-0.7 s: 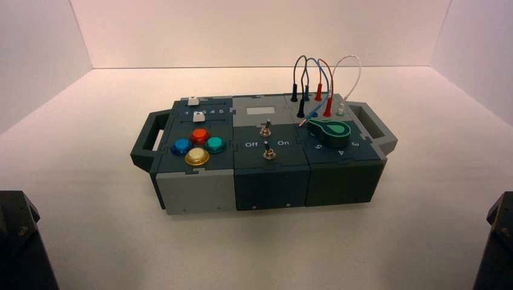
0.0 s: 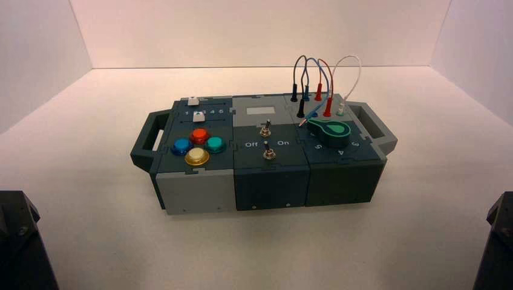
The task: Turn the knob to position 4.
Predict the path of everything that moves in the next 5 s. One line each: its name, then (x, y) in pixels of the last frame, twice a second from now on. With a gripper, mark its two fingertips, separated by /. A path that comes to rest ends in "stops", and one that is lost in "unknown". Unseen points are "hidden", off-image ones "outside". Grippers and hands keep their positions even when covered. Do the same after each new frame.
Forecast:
left gripper: outside outside (201, 58)/(205, 54) (215, 67)/(219, 63) (252, 71)/(256, 67) (280, 81)/(284, 77) (294, 97)/(298, 94) (299, 105)/(303, 102) (305, 113)/(309, 110) (307, 120)/(311, 117) (304, 124)/(308, 121)
right gripper: outside outside (358, 79)/(362, 82) (354, 80)/(358, 84) (364, 83)/(368, 86) (373, 82)/(377, 85) (375, 77)/(379, 81) (381, 67)/(384, 71) (386, 57)/(389, 61) (389, 51)/(392, 55) (388, 50)/(392, 54)

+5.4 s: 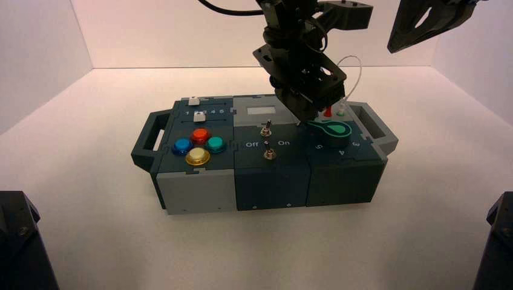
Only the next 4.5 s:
left gripper: (305, 124)/(309, 121) (305, 132)/(309, 128) (307, 136)/(311, 133) (309, 139)/(313, 136) (314, 143)/(318, 140) (318, 146)/(322, 143) (320, 148)/(324, 145) (323, 148)/(327, 144) (324, 150)/(328, 147) (325, 152)/(329, 149)
right gripper: (388, 50)/(391, 53) (388, 50)/(391, 53) (388, 50)/(391, 53) (388, 50)/(391, 53) (390, 48)/(393, 51) (397, 46)/(400, 49) (406, 46)/(410, 49) (409, 44)/(413, 48) (416, 42)/(420, 45) (422, 39)/(426, 42)

